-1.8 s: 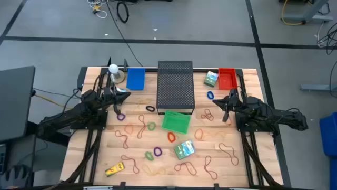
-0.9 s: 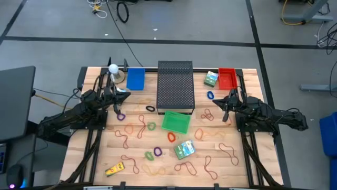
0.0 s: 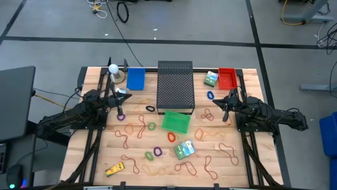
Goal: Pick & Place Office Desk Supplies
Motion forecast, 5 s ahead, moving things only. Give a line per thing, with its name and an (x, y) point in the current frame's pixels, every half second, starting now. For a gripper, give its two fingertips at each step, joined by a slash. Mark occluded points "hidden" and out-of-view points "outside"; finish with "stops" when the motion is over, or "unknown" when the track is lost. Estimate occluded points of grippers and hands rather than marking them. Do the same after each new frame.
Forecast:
robot's left gripper: (132, 95)/(132, 95) (132, 95)/(132, 95) (131, 93)/(131, 93) (129, 95)/(129, 95) (112, 77)/(112, 77) (118, 72)/(118, 72) (134, 74)/(134, 74) stops
robot's right gripper: (213, 101)/(213, 100) (213, 101)/(213, 101) (213, 101)/(213, 101) (215, 96)/(215, 96) (220, 91)/(220, 90) (227, 83)/(227, 83) (237, 72)/(238, 72) (219, 73)/(219, 73) (219, 79)/(223, 79) (219, 81)/(223, 81) (219, 82)/(220, 83)

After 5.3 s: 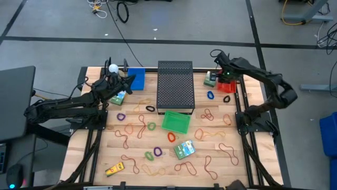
red plastic basket: (227, 81) (209, 65) (192, 67) (189, 69) (186, 69) (183, 71) (182, 71) (182, 71) (182, 70) (184, 69) (186, 68)
robot's right gripper: (221, 82)/(221, 82) (204, 71)/(205, 71) (190, 70)/(190, 70) (185, 72)/(185, 72) (181, 69)/(182, 69) (177, 70)/(179, 70) (185, 63)/(191, 61) (187, 66)/(192, 65) (189, 68)/(189, 68) (193, 67)/(193, 67) (195, 66)/(196, 66)

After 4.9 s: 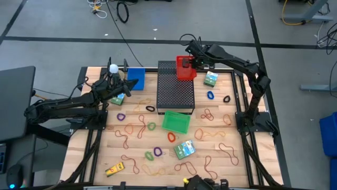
green plastic basket: (176, 122) (176, 122) (176, 122) (176, 122) (176, 122) (176, 122) (176, 122) (175, 122) (168, 137) (151, 136) (152, 137)
orange hair tie: (172, 137) (172, 137) (172, 137) (172, 137) (172, 137) (172, 137) (172, 137) (172, 137) hidden (166, 146) (167, 147)
robot's left gripper: (139, 79)/(139, 79) (139, 80)/(139, 80) (139, 80)/(139, 80) (139, 79)/(139, 80) (140, 82)/(140, 82) (143, 93)/(143, 93) (143, 97)/(143, 97) (143, 96)/(143, 96) (142, 98)/(142, 98) (142, 100)/(142, 100) (142, 108)/(142, 108)
robot's right gripper: (195, 66)/(195, 66) (196, 65)/(196, 65) (195, 65)/(196, 65) (194, 64)/(198, 65) (203, 67)/(204, 67) (196, 109)/(196, 108) (187, 129)/(191, 129) (185, 126)/(188, 126) (179, 130)/(179, 130) (161, 129)/(161, 128) (159, 129)/(162, 126)

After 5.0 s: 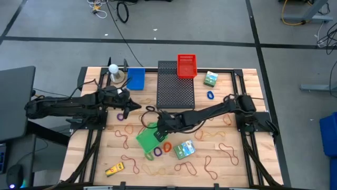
green plastic basket: (152, 137) (152, 137) (152, 137) (152, 137) (152, 134) (152, 90) (157, 66) (163, 67) (164, 66) stops
robot's left gripper: (142, 108)/(142, 108) (137, 119)/(137, 119) (144, 125)/(147, 129) (148, 128)/(150, 131) (148, 127)/(148, 127) (145, 85)/(146, 85) (153, 68)/(153, 68) (157, 66)/(157, 66) (157, 67)/(158, 67) (158, 66)/(159, 65) (158, 66)/(161, 65)
robot's right gripper: (159, 129)/(162, 126) (183, 121)/(184, 121) (192, 122)/(192, 122) (204, 115)/(204, 115) (204, 114)/(204, 114) (204, 114)/(204, 113) (203, 111)/(203, 111) stops

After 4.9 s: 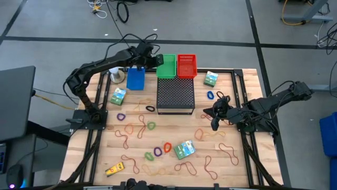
blue plastic basket: (136, 79) (136, 79) (136, 79) (136, 79) (136, 79) (136, 79) (136, 79) (136, 79) (136, 79) (136, 72) (144, 71)
robot's left gripper: (158, 66)/(160, 65) (157, 64)/(160, 63) (150, 69)/(150, 69) (156, 70)/(156, 70) (158, 69)/(158, 69) (143, 72)/(144, 72) (130, 85)/(131, 85) (125, 85)/(129, 84) (128, 86)/(130, 85) (128, 78)/(128, 78) (126, 66)/(126, 66)

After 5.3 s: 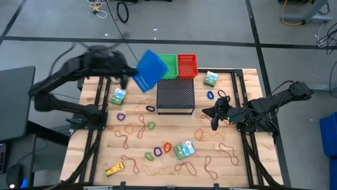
blue plastic basket: (150, 71) (168, 87) (171, 90) (170, 90) (170, 90) (170, 89) (171, 88) (171, 90) (173, 93) (175, 90) (177, 88)
robot's left gripper: (140, 72)/(140, 73) (159, 84)/(159, 84) (161, 85)/(161, 86) (161, 83)/(161, 84) (160, 82)/(160, 82) (160, 81)/(160, 82) (155, 74)/(156, 78) (147, 68)/(147, 73) (145, 78)/(145, 80) stops
robot's right gripper: (202, 110)/(202, 110) (196, 95)/(197, 94) (182, 90)/(185, 88) (183, 89)/(183, 89) (183, 88)/(186, 87) (184, 86)/(185, 86) (184, 86)/(185, 86) (186, 87)/(186, 87) (188, 91)/(188, 91) (188, 89)/(189, 89) (190, 88)/(191, 88)

